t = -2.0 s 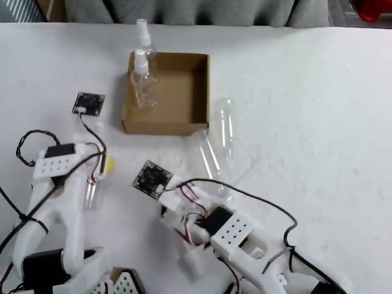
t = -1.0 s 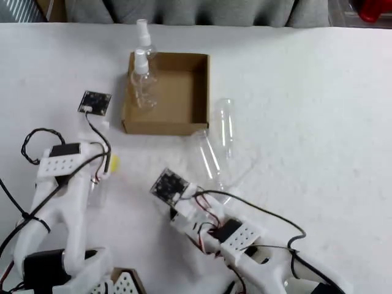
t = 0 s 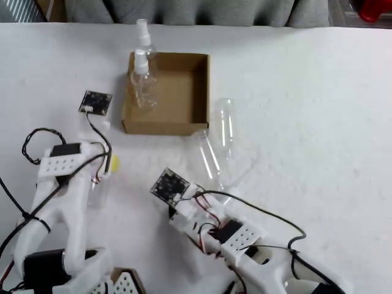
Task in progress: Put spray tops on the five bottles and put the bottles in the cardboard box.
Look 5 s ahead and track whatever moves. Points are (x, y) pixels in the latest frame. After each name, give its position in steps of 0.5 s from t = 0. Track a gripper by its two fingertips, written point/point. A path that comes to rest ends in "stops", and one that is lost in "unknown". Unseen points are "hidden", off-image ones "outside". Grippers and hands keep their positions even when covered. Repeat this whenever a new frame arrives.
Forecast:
right gripper: (170, 210)/(176, 204) (170, 210)/(176, 204) (170, 210)/(176, 204) (170, 210)/(176, 204) (170, 210)/(176, 204) (174, 209)/(179, 203) (190, 201)/(196, 195) (207, 187)/(214, 183) (226, 184)/(233, 175) (237, 193)/(239, 173) (230, 204)/(225, 179)

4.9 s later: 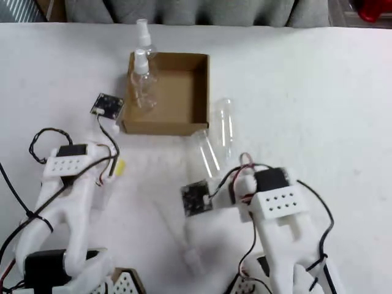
cardboard box: (166, 94) (166, 94) (166, 94) (167, 92) (170, 88) stops
clear plastic bottle: (104, 172) (104, 172) (104, 172) (104, 172) (104, 172) (103, 170) (108, 154) (118, 135) (127, 134) (135, 145) (139, 150)
clear plastic bottle: (209, 164) (207, 164) (206, 163) (210, 159) (221, 152) (226, 151) (227, 151) (227, 151) hidden hidden hidden
clear plastic bottle: (224, 132) (224, 132) (225, 132) (230, 132) (247, 132) (265, 132) (263, 132) hidden hidden hidden hidden
white spray top: hidden hidden (225, 195) hidden hidden hidden hidden (234, 83) (221, 74) (198, 60) (172, 55)
left gripper: (94, 162)/(121, 166) (94, 162)/(121, 166) (94, 162)/(121, 166) (94, 162)/(121, 166) (94, 162)/(121, 166) (92, 160)/(120, 164) (98, 133)/(128, 137) (103, 117)/(138, 123) (112, 117)/(148, 124) (122, 125)/(158, 132) (128, 129)/(162, 137)
right gripper: (232, 203)/(227, 178) (225, 208)/(219, 185) (221, 208)/(215, 191) (224, 194)/(222, 183) (242, 166)/(247, 157) (260, 154)/(269, 146) (276, 133)/(290, 128) (239, 99)/(260, 96) (205, 73)/(231, 71) (180, 55)/(211, 52) (154, 50)/(186, 44)

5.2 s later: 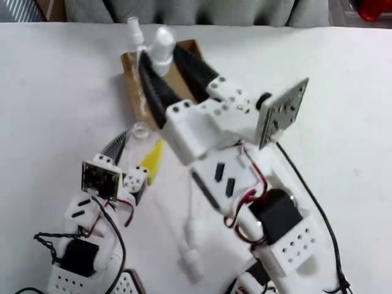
white spray top: (161, 55) (146, 72) (145, 97) (144, 123) (146, 124) (145, 124) (145, 123) (144, 123) (141, 123) (138, 123) (137, 121)
right gripper: (143, 51)/(175, 44) (130, 69)/(157, 62) (131, 94)/(154, 87) (132, 122)/(162, 110) (146, 112)/(195, 93) (180, 104)/(193, 101) (180, 108)/(189, 105) (184, 106)/(192, 103) (192, 97)/(205, 93) (201, 88)/(218, 83) (203, 86)/(221, 81)

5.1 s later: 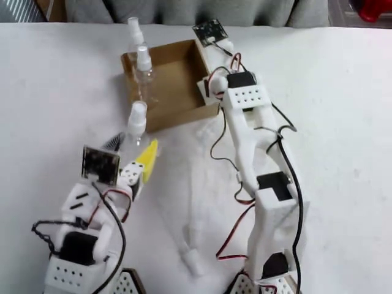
cardboard box: (170, 86) (170, 86) (170, 86) (170, 87) (171, 89) (171, 95) (171, 101) (171, 105) stops
clear bottle with spray top: (139, 51) (139, 52) (140, 52) (140, 52) (143, 53) (144, 58) (144, 63) (145, 66) stops
clear bottle with spray top: (146, 77) (146, 77) (146, 77) (146, 77) (147, 79) (147, 85) (147, 91) (147, 95) stops
clear plastic bottle: (135, 147) (129, 139) (128, 138) (127, 138) (127, 138) (127, 138) (126, 137) (126, 137) (126, 137) (124, 136) (117, 133)
clear plastic bottle: (227, 151) (227, 151) (227, 151) (227, 152) (227, 153) (228, 157) (229, 161) (230, 164) stops
white spray top: (137, 120) (129, 110) (128, 109) (127, 109) (127, 109) (126, 109) (124, 108) (124, 108) (124, 108) (122, 108) (111, 104)
left gripper: (123, 132)/(156, 139) (117, 127)/(148, 131) (115, 126)/(146, 130) (115, 126)/(146, 129) (115, 126)/(146, 129) (114, 125)/(145, 129) (112, 125)/(143, 129) (112, 125)/(143, 129) (112, 125)/(143, 129) (110, 124)/(142, 128) (101, 122)/(133, 122)
right gripper: (203, 86)/(221, 81) (202, 88)/(216, 84) (204, 89)/(209, 87) (205, 89)/(209, 87) (205, 91)/(209, 90) (205, 97)/(209, 96) (205, 103)/(209, 102) (205, 107)/(209, 106) (204, 109)/(209, 108) (202, 110)/(210, 108) (201, 108)/(212, 104)

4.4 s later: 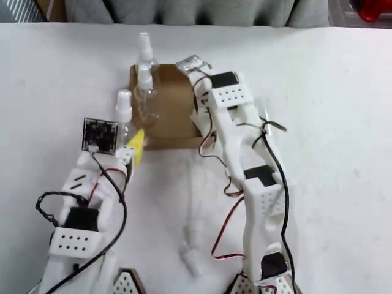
clear plastic bottle: (126, 137) (118, 134) (111, 130) (96, 118) (101, 105) (122, 101) (135, 113) (145, 122) (152, 128) (150, 127) (147, 122)
white spray top: (124, 108) (113, 105) (101, 102) (74, 88) (71, 64) (95, 52) (114, 65) (129, 79) (136, 94) (134, 94) (132, 90)
left gripper: (112, 125)/(143, 129) (103, 122)/(134, 123) (94, 120)/(125, 117) (77, 106)/(107, 99) (80, 87)/(110, 77) (101, 80)/(132, 73) (114, 92)/(148, 88) (124, 103)/(161, 101) (131, 112)/(170, 114) (130, 111)/(168, 112) (129, 105)/(164, 105)
right gripper: (203, 110)/(210, 108) (201, 108)/(212, 105) (200, 106)/(214, 102) (208, 118)/(221, 112) (214, 154)/(223, 148) (193, 185)/(200, 180) (157, 184)/(162, 179) (139, 181)/(144, 175) (147, 175)/(154, 168) (156, 175)/(161, 170) (161, 176)/(165, 173)

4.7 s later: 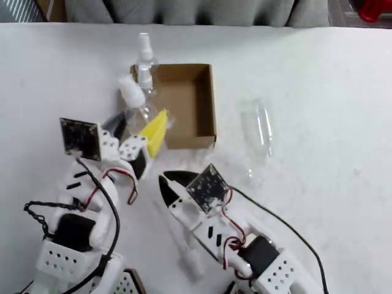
clear plastic bottle: (149, 126) (146, 120) (144, 115) (141, 109) (142, 111) (143, 113) (143, 115) (141, 116) (141, 119) (141, 121) (141, 123)
white spray top: (132, 93) (132, 87) (131, 81) (130, 75) (134, 77) (138, 79) (141, 81) (140, 83) (140, 89) (140, 94) (140, 98)
left gripper: (129, 110)/(166, 110) (129, 103)/(163, 102) (129, 96)/(160, 95) (129, 89)/(157, 88) (130, 90)/(159, 90) (131, 91)/(160, 93) (132, 92)/(161, 95) (130, 95)/(159, 98) (127, 96)/(162, 100) (124, 98)/(165, 102) (121, 107)/(164, 112)
right gripper: (160, 175)/(164, 172) (161, 177)/(165, 174) (163, 178)/(167, 175) (165, 179)/(169, 176) (165, 179)/(169, 176) (165, 179)/(169, 176) (165, 179)/(169, 176) (165, 179)/(169, 176) (168, 177)/(172, 174) (170, 175)/(175, 172) (171, 175)/(175, 171)

